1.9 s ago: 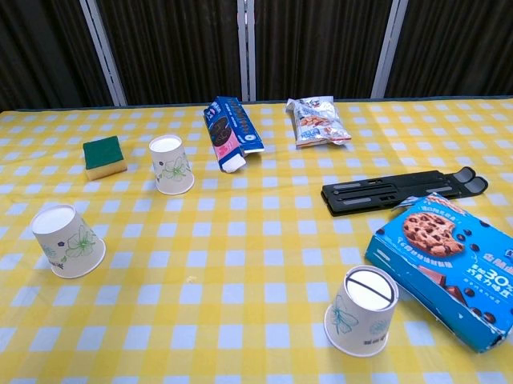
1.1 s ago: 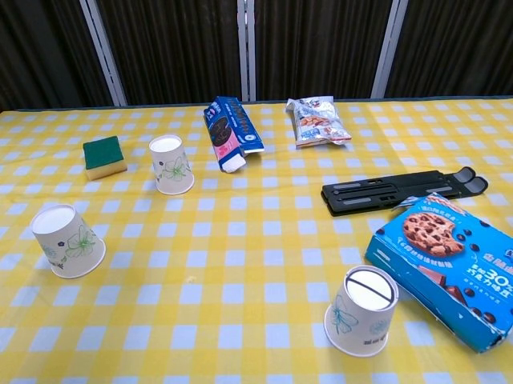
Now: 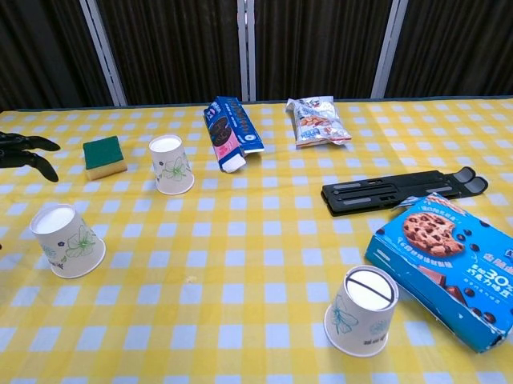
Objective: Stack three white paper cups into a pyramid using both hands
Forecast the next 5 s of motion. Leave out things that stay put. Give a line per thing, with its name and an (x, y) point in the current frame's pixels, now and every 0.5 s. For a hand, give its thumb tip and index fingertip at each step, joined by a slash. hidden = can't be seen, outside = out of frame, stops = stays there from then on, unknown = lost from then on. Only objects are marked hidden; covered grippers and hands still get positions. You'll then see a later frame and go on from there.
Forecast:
white paper cup with green flower print: (69, 242) (69, 242) (84, 212) (144, 176) (206, 152) (219, 155) (216, 163) stops
left robot hand: (1, 247)/(56, 180) (42, 243)/(84, 198) (59, 214)/(96, 178) (124, 177)/(155, 147) (192, 151)/(216, 125) (210, 153)/(230, 129) (203, 162)/(229, 118) (150, 153)/(180, 81) (35, 168)/(65, 69) outside outside
right robot hand: outside outside outside outside outside outside outside outside outside (511, 268)/(479, 167) (461, 315)/(379, 211)

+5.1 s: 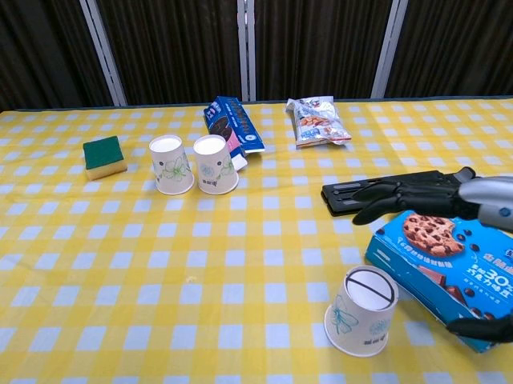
white paper cup with black line marking: (361, 312) (361, 312) (361, 312) (362, 308) (344, 240) (300, 160) (240, 152) (232, 173) (217, 226) (219, 243) (219, 243)
right robot hand: (448, 326)/(354, 222) (395, 328)/(326, 248) (385, 322)/(332, 268) (383, 316)/(344, 277) (365, 246)/(327, 208) (316, 161)/(287, 126) (248, 150)/(228, 117) (238, 173)/(220, 138) (224, 230)/(204, 194) (250, 249)/(221, 191) (372, 217)/(335, 134)

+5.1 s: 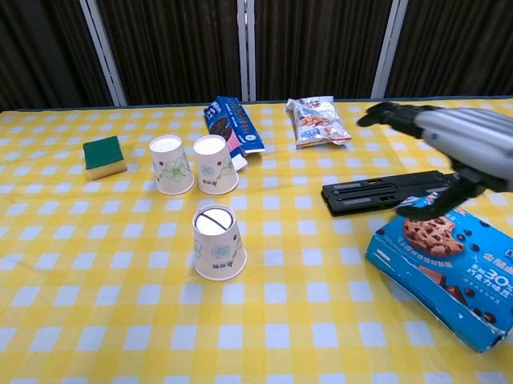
white paper cup with black line marking: (219, 243) (219, 243) (219, 243) (219, 243) (218, 240) (208, 206) (177, 120) (182, 114) (183, 123) stops
left robot hand: outside outside (96, 193)/(146, 137) (172, 229)/(227, 179) (197, 239)/(237, 205) (189, 203)/(220, 176) (158, 116)/(185, 88) (166, 108)/(189, 82) (169, 117)/(194, 85) (161, 116)/(196, 47) (114, 100)/(147, 16)

